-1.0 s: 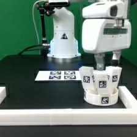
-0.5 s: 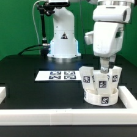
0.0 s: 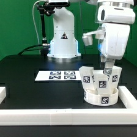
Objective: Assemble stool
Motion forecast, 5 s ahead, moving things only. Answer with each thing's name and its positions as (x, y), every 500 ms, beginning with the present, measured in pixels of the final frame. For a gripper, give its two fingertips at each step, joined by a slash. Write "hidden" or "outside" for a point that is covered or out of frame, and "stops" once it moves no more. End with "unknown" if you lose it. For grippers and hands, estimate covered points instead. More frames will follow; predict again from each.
white stool leg: (102, 82) (102, 83) (102, 83) (103, 83) (105, 83) (107, 83) (109, 83) (112, 83) (115, 83) (118, 84) (120, 84)
round white stool seat: (101, 96) (101, 96) (102, 97) (103, 97) (103, 97) (104, 98) stops
white stool leg: (88, 78) (88, 78) (89, 79) (89, 79) (90, 79) (90, 79) (91, 80) (91, 81) (91, 82) (93, 83) (94, 84)
white stool leg: (113, 78) (113, 78) (115, 79) (116, 79) (116, 79) (117, 79) (115, 79) (112, 78) (109, 78) (106, 77) (103, 77)
gripper: (107, 73)/(104, 69) (105, 76)/(103, 72) (104, 76)/(104, 73) (101, 75)/(107, 73) (101, 75)/(111, 74) (101, 74)/(113, 74) (103, 74)/(116, 75) (108, 73)/(119, 75) (111, 73)/(119, 75) (115, 72)/(120, 76) (120, 73)/(119, 76)

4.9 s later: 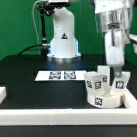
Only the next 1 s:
white stool leg: (120, 84) (118, 83) (116, 83)
round white stool seat: (105, 98) (103, 98) (102, 97)
white stool leg: (94, 84) (92, 83) (91, 83)
white stool leg: (104, 77) (102, 77) (100, 77)
gripper: (119, 72)/(119, 76) (123, 73)/(119, 76) (126, 68)/(120, 74)

